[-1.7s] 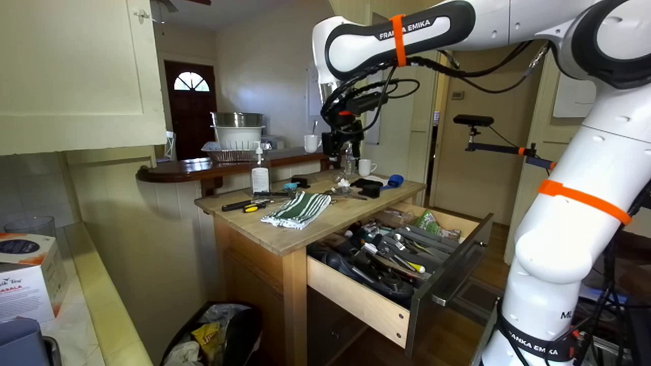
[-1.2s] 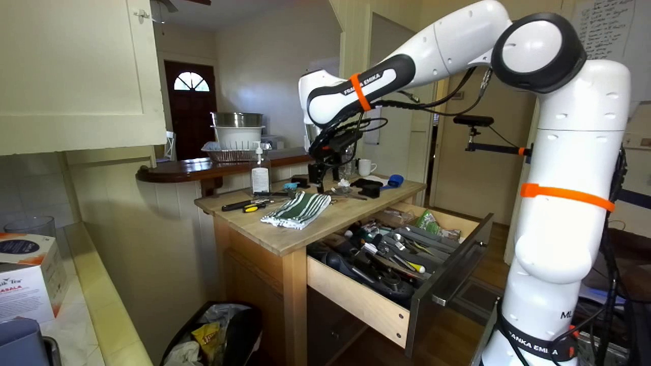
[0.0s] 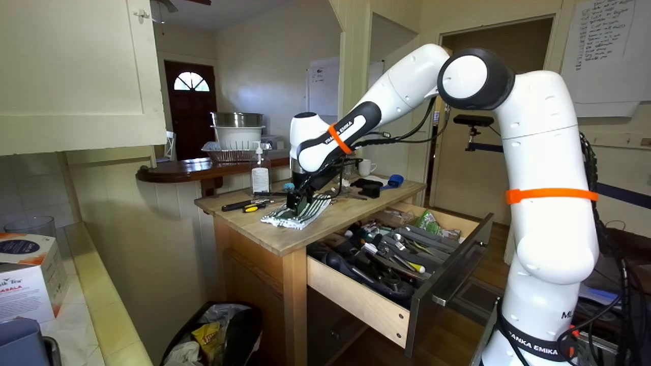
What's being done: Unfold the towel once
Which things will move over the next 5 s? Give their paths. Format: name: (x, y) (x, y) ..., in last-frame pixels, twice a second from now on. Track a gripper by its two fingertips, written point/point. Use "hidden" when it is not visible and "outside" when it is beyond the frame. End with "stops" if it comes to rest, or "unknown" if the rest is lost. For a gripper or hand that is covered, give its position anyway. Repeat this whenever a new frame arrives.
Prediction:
green and white striped towel: (298, 209) (298, 209) (296, 209) (296, 210) (296, 211) (296, 212) (296, 212) (296, 212) (295, 206) (302, 198) (313, 190)
gripper: (309, 203)/(295, 215) (301, 217)/(292, 226) (290, 218)/(287, 221) (292, 216)/(287, 221) (292, 215)/(286, 221) (290, 216)/(286, 220) (291, 214)/(283, 222) (290, 219)/(287, 221) (287, 187)/(287, 187) (326, 144)/(325, 144) (324, 144)/(324, 144)

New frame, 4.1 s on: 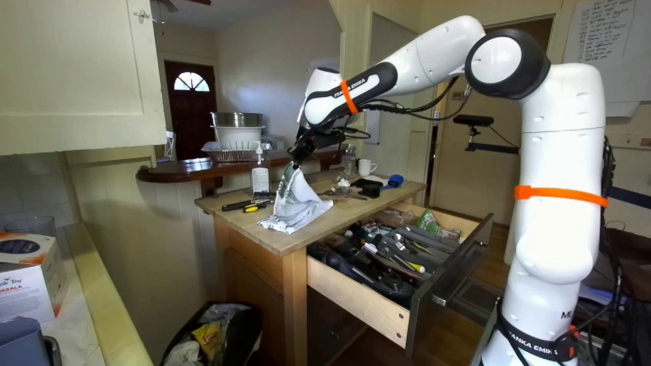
green and white striped towel: (295, 204) (305, 196) (315, 188) (329, 180) (341, 178) (345, 176) (347, 178) (349, 180) (352, 189) stops
gripper: (296, 170)/(295, 170) (326, 144)/(325, 144) (328, 139)/(327, 139) (354, 121)/(354, 122) (354, 123)/(354, 123) (381, 122)/(380, 123) (374, 122)/(362, 124) (370, 123)/(353, 126) (402, 122)/(384, 126) (384, 129)/(366, 131) (363, 150)/(345, 151)

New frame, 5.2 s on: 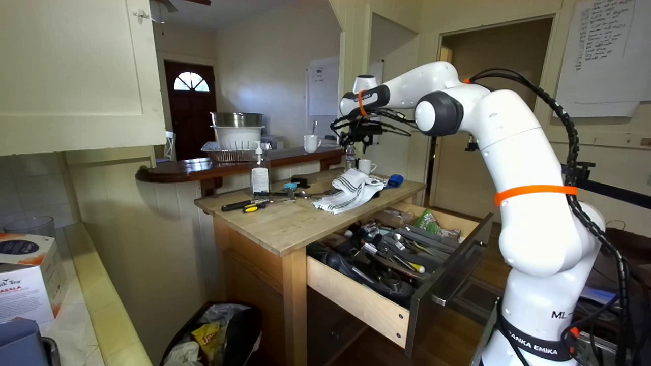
gripper: (364, 152)/(346, 153) (363, 158)/(345, 160) (359, 178)/(344, 183) (353, 180)/(339, 188) (352, 180)/(341, 187) (350, 179)/(347, 181) (346, 163)/(345, 164) (346, 152)/(345, 152) (352, 147)/(351, 148) (357, 146)/(355, 146) (358, 143)/(348, 146)

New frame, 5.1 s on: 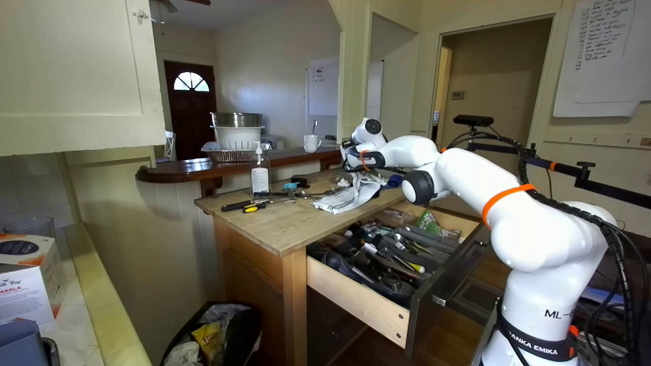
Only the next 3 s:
gripper: (357, 143)/(346, 147) (350, 141)/(334, 141) (366, 137)/(351, 133) (357, 152)/(341, 148) (363, 158)/(347, 158) (361, 154)/(345, 154) (355, 160)/(338, 162)

